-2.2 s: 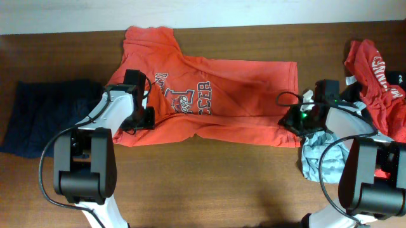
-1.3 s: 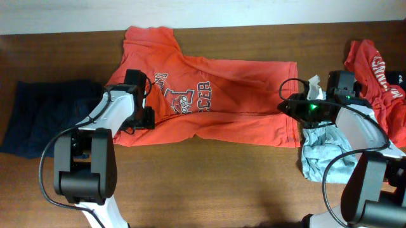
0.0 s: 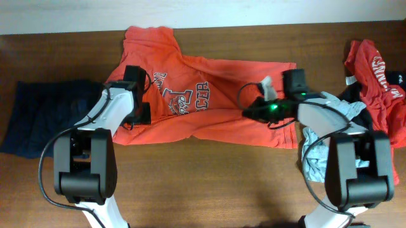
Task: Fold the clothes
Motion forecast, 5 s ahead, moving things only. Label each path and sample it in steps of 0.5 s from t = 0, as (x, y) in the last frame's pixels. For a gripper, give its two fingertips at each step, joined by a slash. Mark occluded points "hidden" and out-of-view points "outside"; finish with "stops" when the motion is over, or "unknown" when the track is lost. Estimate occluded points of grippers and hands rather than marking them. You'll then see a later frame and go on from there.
orange-red soccer T-shirt: (197, 96) (197, 96) (197, 96) (197, 97) (197, 97) (199, 98) (201, 100) (201, 101) (201, 101) (200, 105) (196, 117)
robot's left gripper: (125, 122)/(143, 121) (133, 98)/(152, 97) (131, 104)/(148, 104) (117, 94)/(139, 91) (136, 135)/(150, 130) (134, 135)/(148, 129) (128, 140)/(142, 135) (106, 86)/(133, 76) (137, 118)/(153, 113) (138, 128)/(138, 128) (134, 151)/(134, 151)
robot's right gripper: (243, 114)/(243, 114) (246, 132)/(246, 132) (263, 140)/(263, 140) (265, 130)/(269, 130) (289, 130)/(289, 130) (295, 141)/(295, 141) (303, 146)/(303, 146) (283, 106)/(294, 109) (273, 130)/(273, 130) (270, 137)/(271, 137) (267, 157)/(267, 157)

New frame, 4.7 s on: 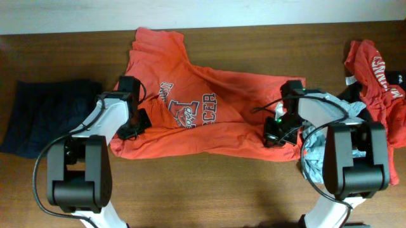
orange-red soccer T-shirt: (199, 108) (194, 122) (190, 125) (190, 125) (192, 124) stops
robot's left gripper: (139, 135)/(139, 135) (128, 155)/(128, 155) (112, 154)/(120, 150) (121, 107)/(138, 101) (134, 106)/(145, 104) (133, 106)/(144, 104) (126, 87)/(146, 83) (123, 52)/(146, 50) (130, 57)/(149, 55) (132, 60)/(145, 59) (136, 59)/(136, 59)
robot's right gripper: (265, 147)/(266, 147) (271, 158)/(271, 158) (277, 135)/(285, 137) (270, 111)/(275, 112) (273, 109)/(274, 109) (291, 105)/(292, 106) (280, 85)/(289, 88) (275, 78)/(291, 84) (275, 91)/(290, 98) (277, 96)/(290, 102) (278, 98)/(289, 102)

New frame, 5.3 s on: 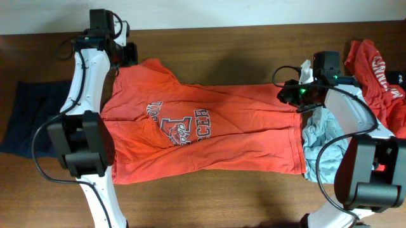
orange-red soccer T-shirt: (195, 126) (199, 129) (200, 130) stops
robot's left gripper: (132, 59)/(132, 59) (143, 96)/(143, 96) (139, 111)/(140, 111) (134, 92)/(152, 89) (143, 96)/(157, 95) (146, 98)/(154, 97) (148, 98)/(148, 98) (169, 99)/(172, 99) (161, 98)/(169, 99) (149, 116)/(167, 120) (156, 112)/(170, 117)

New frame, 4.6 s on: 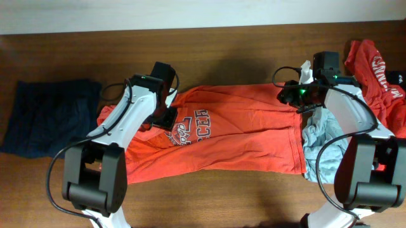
robot's left gripper: (152, 121)/(169, 126) (157, 114)/(169, 118) (157, 130)/(157, 130) (140, 136)/(142, 137) (144, 123)/(149, 124) (136, 106)/(150, 108) (149, 109)/(161, 110) (149, 115)/(158, 116) (156, 115)/(161, 115) stops

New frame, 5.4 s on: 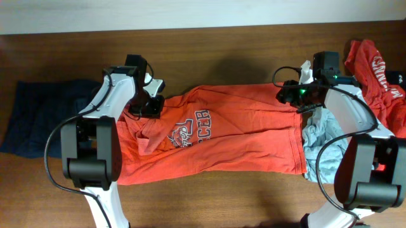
orange-red soccer T-shirt: (204, 133) (206, 133) (206, 133) (206, 133) (206, 133) (206, 133) (197, 127) (189, 120) (190, 118) (202, 125) (202, 125)
robot's left gripper: (159, 117)/(159, 117) (169, 126)/(173, 126) (173, 128)/(173, 128) (184, 134)/(190, 135) (144, 121)/(154, 120) (146, 112)/(153, 111) (138, 109)/(138, 109) (123, 108)/(128, 107) (131, 97)/(137, 96) (136, 99)/(143, 98) (144, 98)/(151, 97)
robot's right gripper: (277, 96)/(291, 102) (277, 96)/(291, 101) (277, 96)/(291, 101) (277, 96)/(291, 101) (277, 95)/(292, 101) (276, 95)/(292, 101) (276, 95)/(292, 101) (272, 96)/(280, 98) (265, 119)/(265, 119) (276, 121)/(279, 122) (279, 75)/(296, 79)

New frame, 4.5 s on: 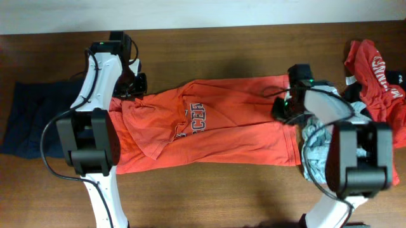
orange-red soccer T-shirt: (202, 125) (202, 125) (202, 125) (202, 125) (202, 124) (202, 126) (206, 122) (208, 119) stops
robot's left gripper: (136, 99)/(143, 98) (144, 98)/(151, 97) (133, 86)/(143, 86) (133, 87)/(143, 87) (133, 88)/(143, 88) (133, 98)/(147, 97) (145, 102)/(160, 102) (170, 119)/(184, 119) (174, 116)/(188, 119) (171, 130)/(183, 134) (173, 129)/(173, 129)
robot's right gripper: (276, 121)/(279, 122) (279, 75)/(296, 79) (280, 78)/(295, 82) (279, 78)/(289, 80) (282, 81)/(283, 81) (289, 85)/(290, 85) (296, 64)/(296, 64) stops

